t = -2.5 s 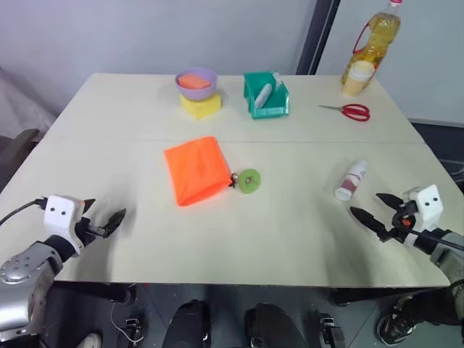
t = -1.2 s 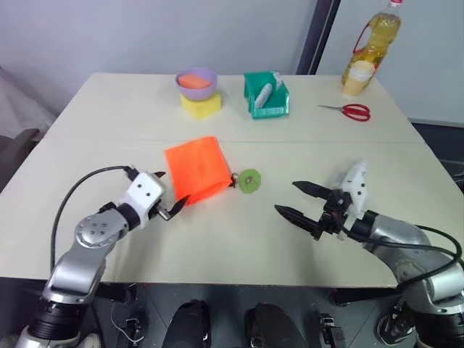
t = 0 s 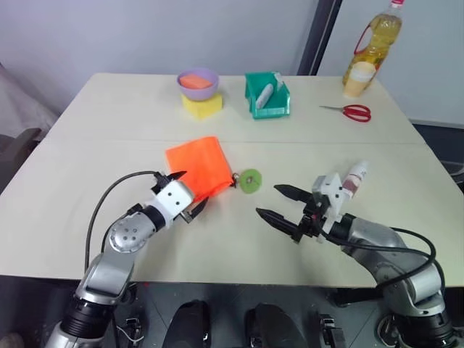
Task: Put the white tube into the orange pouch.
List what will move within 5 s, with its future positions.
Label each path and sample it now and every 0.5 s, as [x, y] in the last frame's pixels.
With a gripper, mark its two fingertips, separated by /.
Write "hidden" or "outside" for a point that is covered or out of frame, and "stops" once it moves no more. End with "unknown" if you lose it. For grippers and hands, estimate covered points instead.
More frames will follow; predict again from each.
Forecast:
white tube: [351, 181] [351, 181] [351, 181] [351, 181] [351, 181] [349, 178] [314, 182] [235, 203] [219, 200] [210, 185] hidden
left gripper: [187, 171]/[209, 196] [189, 167]/[206, 188] [191, 164]/[202, 178] [206, 167]/[212, 176] [208, 170]/[213, 177] [191, 172]/[197, 178] [188, 174]/[193, 179] [186, 175]/[192, 179] [191, 176]/[197, 180] [219, 185]/[224, 189] [205, 181]/[210, 185]
right gripper: [255, 209]/[273, 186] [253, 208]/[272, 185] [252, 208]/[270, 186] [297, 189]/[323, 177] [328, 184]/[364, 179] [334, 186]/[362, 184] [310, 195]/[327, 190] [243, 220]/[256, 205] [226, 217]/[239, 202] [216, 204]/[228, 191] [197, 196]/[206, 179]

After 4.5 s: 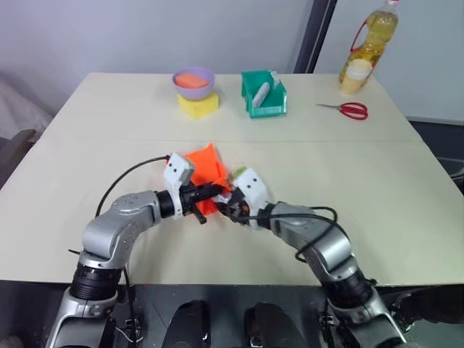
white tube: [210, 185] hidden [189, 180] [188, 183] [188, 185] hidden hidden hidden hidden hidden hidden
orange drawstring pouch: [202, 178] [197, 176] [187, 175] [188, 180] [193, 182] [198, 183] stops
green kiwi-slice charm: [241, 178] [246, 179] [239, 181] [234, 182] [244, 178] [281, 172] [292, 181] [298, 181] [303, 182] [301, 182] [299, 181]
left gripper: [219, 185]/[224, 189] [205, 181]/[210, 185] [167, 177]/[173, 181] [166, 185]/[174, 191] [159, 178]/[176, 193] [184, 168]/[201, 190] [229, 172]/[240, 199] [241, 168]/[250, 199] [254, 164]/[260, 199] [262, 178]/[267, 212] [266, 185]/[270, 204]
right gripper: [216, 204]/[228, 191] [197, 196]/[206, 179] [219, 210]/[237, 186] [226, 199]/[240, 175] [242, 190]/[248, 179] [278, 182]/[284, 176] [289, 191]/[297, 185] [294, 191]/[303, 185] [299, 191]/[308, 186] [297, 191]/[306, 186] [295, 190]/[304, 185]

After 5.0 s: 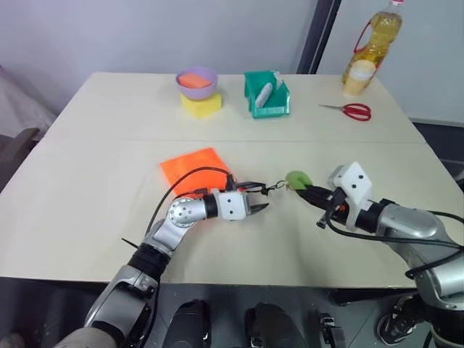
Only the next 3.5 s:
green kiwi-slice charm: [299, 181] [299, 183] [307, 183] [308, 183] [308, 183] [310, 182] [306, 182] [302, 182]
left gripper: [266, 185]/[270, 204] [268, 181]/[272, 202] [270, 178]/[275, 199] [271, 177]/[276, 197] [275, 183]/[276, 189] [250, 186]/[252, 192] [214, 189]/[216, 195] [203, 193]/[205, 199]
right gripper: [295, 190]/[304, 185] [296, 191]/[304, 186] [303, 192]/[312, 187] [304, 192]/[313, 187] [304, 192]/[313, 187] [306, 191]/[315, 186] [304, 190]/[313, 185] [301, 190]/[310, 185]

